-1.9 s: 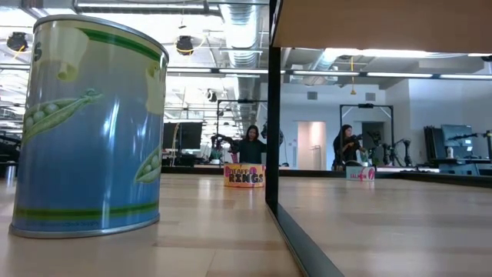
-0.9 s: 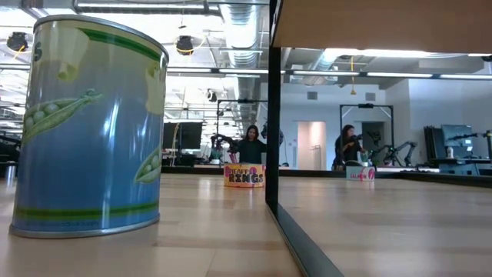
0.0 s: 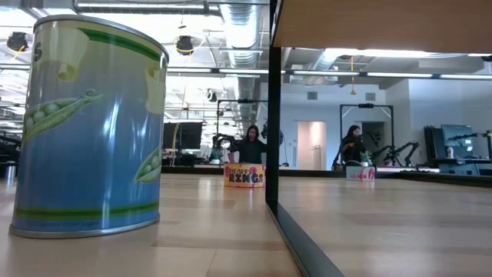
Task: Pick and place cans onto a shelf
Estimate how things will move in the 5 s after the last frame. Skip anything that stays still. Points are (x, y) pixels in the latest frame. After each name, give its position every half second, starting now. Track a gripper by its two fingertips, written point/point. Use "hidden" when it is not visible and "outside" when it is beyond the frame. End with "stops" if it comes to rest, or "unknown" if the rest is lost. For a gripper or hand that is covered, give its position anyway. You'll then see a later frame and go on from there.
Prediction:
right gripper: outside outside outside outside outside outside (372, 142)/(381, 142) (366, 147)/(377, 149) (356, 157)/(371, 160) (351, 164)/(369, 168) (351, 165)/(370, 168)

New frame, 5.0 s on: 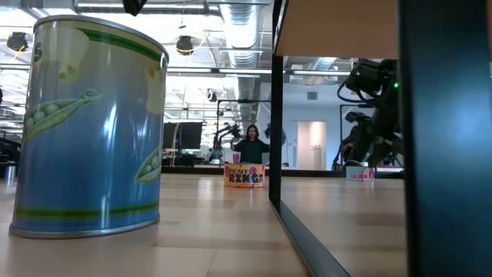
light blue salmon can: (360, 174) (360, 174) (372, 171) (380, 168) hidden hidden hidden hidden hidden hidden hidden
left gripper: outside outside outside outside outside (185, 19)/(188, 14) (188, 23)/(191, 18) (189, 24)/(192, 19) (198, 29)/(200, 25) (202, 49)/(204, 45) (202, 59)/(204, 55)
right gripper: (351, 165)/(370, 168) (350, 165)/(368, 168) (354, 167)/(367, 173) (356, 168)/(366, 175) outside outside (411, 108)/(425, 108) (419, 126)/(433, 126) outside (415, 148)/(430, 148) (407, 150)/(421, 150)

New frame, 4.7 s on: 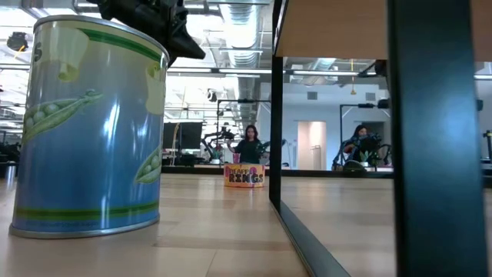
light blue salmon can: hidden hidden hidden (385, 168) (389, 168) (391, 168) (388, 152) (383, 112) hidden hidden hidden
wooden shelf with black metal frame: (384, 109) (376, 110) (368, 111) (361, 112) stops
right gripper: (415, 148)/(430, 148) (401, 151)/(415, 152) (388, 155)/(399, 155) (375, 151)/(386, 152) (373, 139)/(396, 140) (377, 160)/(409, 160) (376, 157)/(402, 156) (374, 115)/(393, 116) outside outside outside

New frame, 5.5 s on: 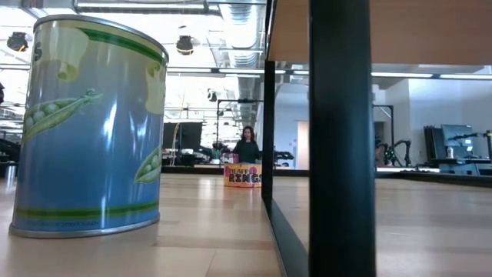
light blue salmon can: hidden hidden (232, 1) hidden (203, 1) (187, 5) (171, 8) (161, 7) stops
left gripper: outside outside outside outside outside outside (161, 8)/(163, 2) (150, 8)/(155, 2) (150, 5)/(155, 1) stops
right gripper: outside outside outside outside outside outside (178, 2)/(184, 0) (168, 8)/(172, 2) (170, 5)/(174, 0) stops

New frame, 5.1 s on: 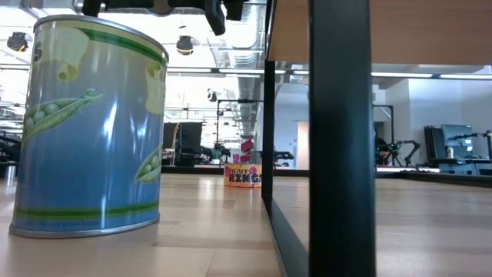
light blue salmon can: (160, 3) (190, 6) hidden hidden hidden hidden hidden hidden hidden hidden hidden
right gripper: (168, 3)/(173, 0) (194, 13)/(202, 3) outside outside outside outside outside outside outside outside outside

